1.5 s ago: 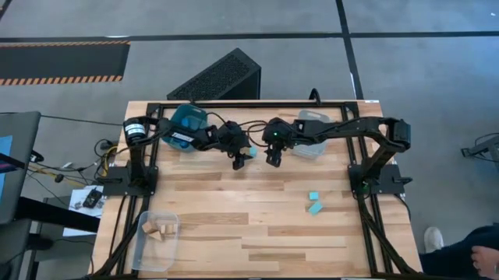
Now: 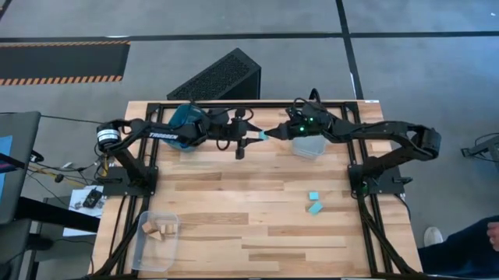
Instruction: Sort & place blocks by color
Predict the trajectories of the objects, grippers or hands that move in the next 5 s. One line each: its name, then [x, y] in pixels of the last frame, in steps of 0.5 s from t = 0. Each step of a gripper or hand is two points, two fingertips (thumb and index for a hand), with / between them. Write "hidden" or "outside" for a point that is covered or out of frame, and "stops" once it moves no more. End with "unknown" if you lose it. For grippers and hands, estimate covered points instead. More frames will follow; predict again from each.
teal cube: [264, 135] hidden hidden hidden hidden [303, 136] stops
robot's left gripper: [263, 132]/[263, 138] [264, 134]/[264, 140] [263, 126]/[264, 136] [249, 114]/[253, 123] [254, 118]/[258, 128] [257, 137]/[262, 147] [257, 144]/[262, 155] [261, 150]/[264, 163] [267, 172]/[266, 185] [263, 174]/[262, 187] [262, 174]/[262, 187]
robot's right gripper: [264, 133]/[267, 133] [263, 137]/[266, 137] [266, 134]/[268, 134] [307, 134]/[312, 132] [304, 141]/[310, 138] [302, 144]/[309, 138] [300, 170]/[305, 161] [311, 188]/[319, 181] [314, 205]/[323, 201] [310, 199]/[320, 196] [311, 197]/[320, 194]

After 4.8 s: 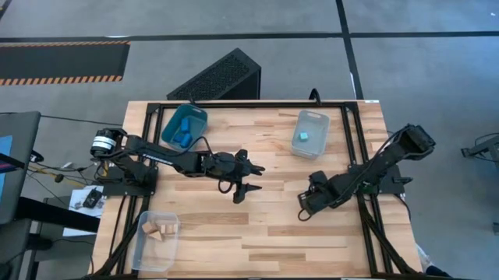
robot's left gripper: [262, 175]/[262, 187] [262, 174]/[262, 186] [262, 174]/[262, 186] [262, 177]/[262, 190] [261, 180]/[261, 192] [262, 179]/[262, 192] [264, 178]/[263, 191] [269, 168]/[269, 181] [275, 172]/[275, 185] [297, 179]/[296, 191] [306, 186]/[306, 197]
robot's right gripper: [309, 196]/[319, 193] [311, 196]/[318, 193] [310, 196]/[317, 193] [310, 195]/[317, 192] [308, 197]/[315, 194] [309, 197]/[316, 194] [308, 198]/[317, 195] [303, 196]/[311, 190] [310, 197]/[318, 191] [321, 201]/[330, 197] [323, 203]/[332, 198]

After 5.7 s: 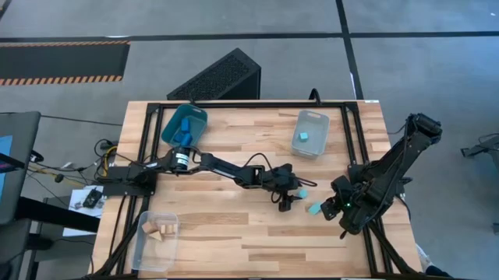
teal cube: [302, 194] [303, 194] [303, 194] [303, 194] [304, 194] [303, 196] [302, 194] [302, 189] [302, 188] [302, 187] [302, 183]
robot's left gripper: [302, 187]/[302, 198] [304, 189]/[304, 202] [305, 193]/[304, 208] [303, 193]/[303, 204] [303, 194]/[303, 197] [304, 193]/[304, 200] [304, 190]/[304, 207] [303, 186]/[304, 203] [302, 185]/[304, 203] [303, 185]/[305, 202] [304, 176]/[308, 193]

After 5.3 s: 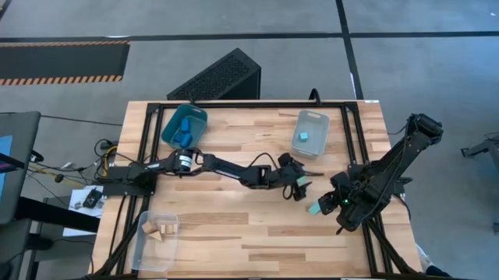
teal cube: [301, 180] [300, 178] [299, 176] [299, 175] [298, 169] [296, 155] [294, 141] [298, 132] [301, 130] [299, 138] [299, 144]
robot's left gripper: [305, 165]/[312, 181] [300, 167]/[306, 182] [299, 171]/[304, 182] [298, 174]/[300, 178] [296, 173]/[298, 178] [297, 163]/[298, 169] [296, 142]/[297, 148] [297, 129]/[297, 134] [305, 128]/[306, 133] [304, 127]/[305, 133] [303, 124]/[305, 133]
robot's right gripper: [322, 197]/[331, 192] [322, 196]/[331, 192] [321, 196]/[331, 191] [322, 194]/[331, 189] [321, 194]/[331, 189] [321, 195]/[330, 190] [316, 191]/[325, 187] [305, 180]/[314, 179] [304, 178]/[314, 179] [305, 179]/[315, 179] [308, 178]/[317, 176]

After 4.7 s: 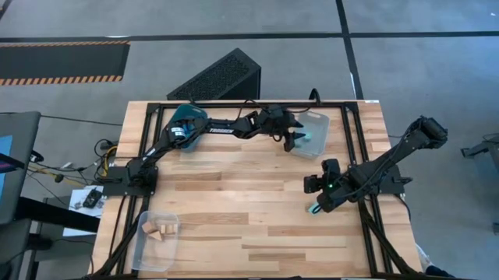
teal rectangular block: [315, 208] [315, 208] [315, 208] [315, 208] [315, 208] [315, 208] [315, 208] [312, 209] [304, 199] [294, 174] [294, 158]
robot's left gripper: [304, 126]/[305, 134] [303, 123]/[305, 132] [303, 125]/[305, 134] [295, 156]/[295, 165] [293, 179]/[293, 189] [290, 180]/[292, 190] [284, 181]/[286, 192] [281, 176]/[281, 191] [279, 171]/[278, 186] [285, 162]/[281, 177] [293, 149]/[290, 160]
robot's right gripper: [306, 179]/[315, 178] [310, 176]/[320, 174] [311, 183]/[320, 178] [315, 209]/[320, 201] [326, 213]/[326, 200] [322, 212]/[317, 199] [320, 212]/[314, 200] [319, 215]/[314, 204] [307, 210]/[306, 204] [292, 178]/[294, 173] [292, 167]/[293, 164]

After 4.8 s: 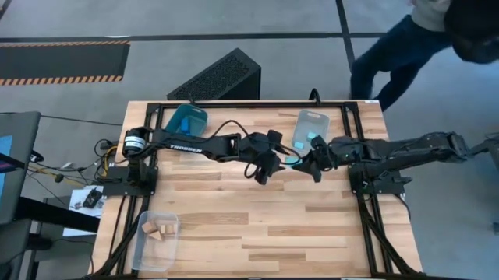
teal cube: [299, 145] [299, 145] [299, 145] [299, 145] [299, 145] [299, 145] [299, 145] [302, 148] [306, 152] [308, 156] [308, 156]
teal rectangular block: [293, 160] [296, 155] [298, 150] [300, 145] [302, 138] [305, 131] [306, 134] [303, 131] [302, 133] stops
person's hand: outside outside outside [348, 9]/[362, 13] outside outside outside outside outside [379, 4]/[388, 13] [377, 5]/[387, 14]
robot's left gripper: [289, 155]/[284, 167] [294, 151]/[291, 161] [294, 152]/[293, 156] [296, 143]/[296, 147] [294, 133]/[294, 136] [300, 131]/[300, 133] [301, 133]/[301, 135] [295, 122]/[298, 131] [279, 108]/[281, 115] [252, 113]/[253, 117] [232, 119]/[233, 121]
robot's right gripper: [291, 168]/[293, 164] [292, 165]/[293, 162] [293, 162]/[293, 159] [292, 158]/[293, 155] [296, 152]/[299, 149] [305, 150]/[311, 149] [308, 155]/[313, 154] [308, 149]/[314, 147] [316, 147]/[321, 146] [311, 141]/[314, 139] [290, 148]/[290, 148]

